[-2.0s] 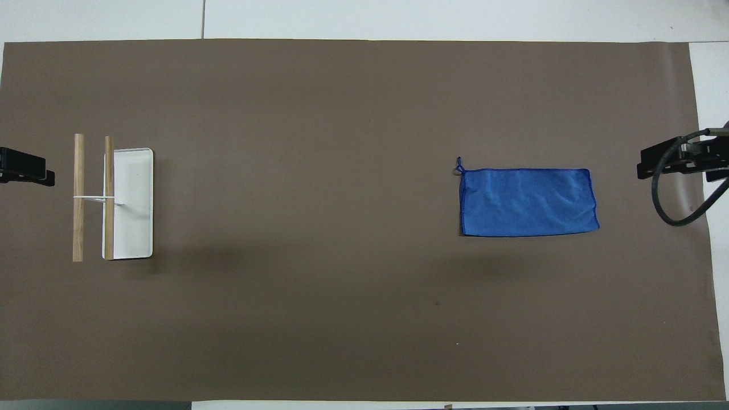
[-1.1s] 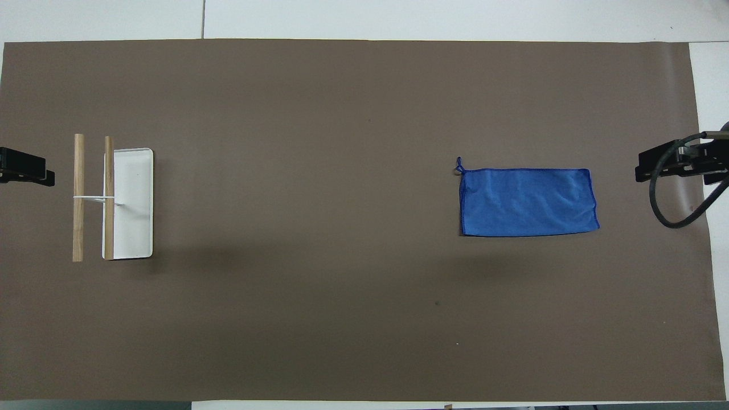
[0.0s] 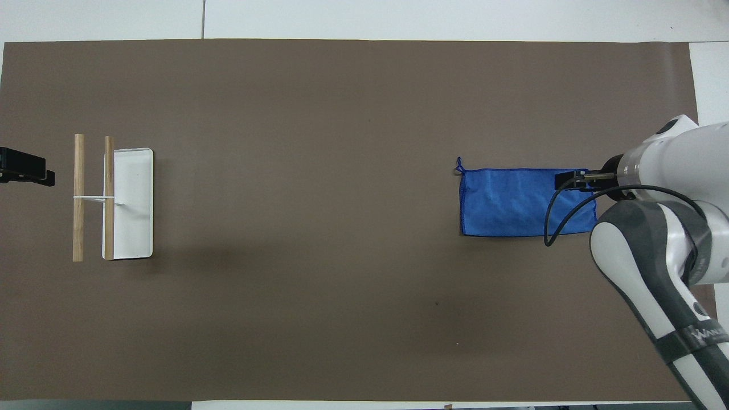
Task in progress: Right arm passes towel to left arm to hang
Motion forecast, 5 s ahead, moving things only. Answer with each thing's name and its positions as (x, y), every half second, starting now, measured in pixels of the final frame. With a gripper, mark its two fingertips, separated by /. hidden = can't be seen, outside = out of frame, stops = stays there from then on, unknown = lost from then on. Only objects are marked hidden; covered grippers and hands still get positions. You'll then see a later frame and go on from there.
blue towel: (529, 202) (529, 202) (529, 202) (529, 202) (528, 202) (515, 192) (483, 157) (400, 133) (316, 112) (272, 114) (260, 119)
robot's left gripper: (48, 180)/outside (48, 180)/outside (48, 180)/outside (48, 180)/outside (48, 180)/outside (48, 180)/outside (48, 180)/outside (48, 180)/outside (51, 180)/outside (81, 178)/(22, 184) (151, 155)/(110, 194)
robot's right gripper: (604, 185)/(558, 185) (588, 196)/(545, 197) (572, 198)/(532, 202) (564, 201)/(527, 205) (548, 200)/(540, 202) (543, 191)/(540, 192) (516, 149)/(513, 148) (414, 118)/(412, 116) (332, 96)/(331, 92) (290, 99)/(289, 95) (276, 104)/(275, 100)

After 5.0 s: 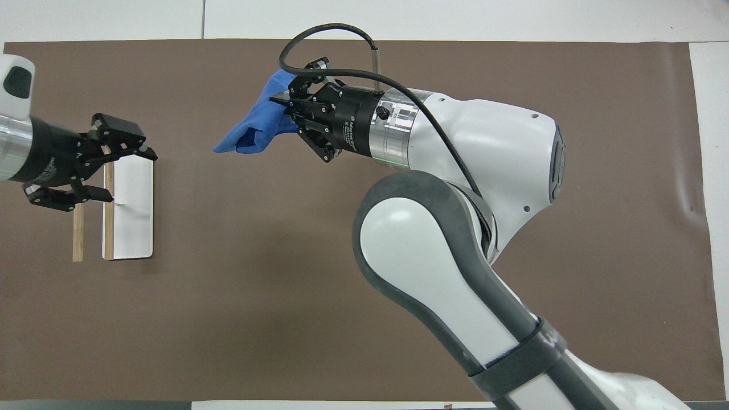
blue towel: (261, 118) (255, 121) (256, 121) (259, 119) (249, 124) (225, 139) (187, 146) (110, 150) (90, 175) (87, 186) (88, 187)
robot's left gripper: (145, 157)/(103, 194) (206, 124)/(196, 181) (236, 110)/(243, 164) (251, 114)/(257, 145) (242, 119)/(242, 120) (197, 113)/(197, 114) (155, 120)/(155, 121) (73, 134)/(73, 135) (30, 161)/(31, 162) (11, 182)/(12, 183) (16, 188)/(16, 188)
robot's right gripper: (277, 104)/(276, 100) (270, 107)/(269, 103) (271, 108)/(270, 104) (271, 109)/(270, 105) (276, 108)/(274, 98) (359, 99)/(332, 58) (484, 100)/(444, 80) (599, 135)/(550, 130) (724, 161)/(657, 159) (714, 166)/(647, 163) (719, 173)/(652, 170)

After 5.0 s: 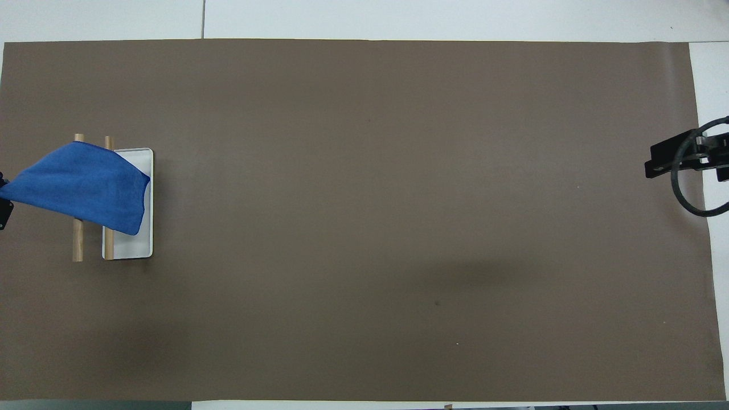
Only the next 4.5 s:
blue towel: (87, 187) (101, 186) stops
robot's left gripper: (15, 187)/(16, 188) (2, 177)/(10, 196) outside (51, 100)/(35, 148) (90, 122)/(47, 154) (88, 150)/(33, 166) (86, 188)/(28, 195) (82, 173)/(24, 178) (87, 175)/(29, 173) (88, 174)/(29, 175)
robot's right gripper: (718, 173)/(651, 170) (710, 173)/(644, 171) (717, 174)/(650, 170) (710, 166)/(645, 165) (711, 162)/(646, 162) (711, 162)/(645, 162) (710, 163)/(645, 162) (710, 163)/(645, 162) (712, 154)/(647, 154) (716, 153)/(649, 153)

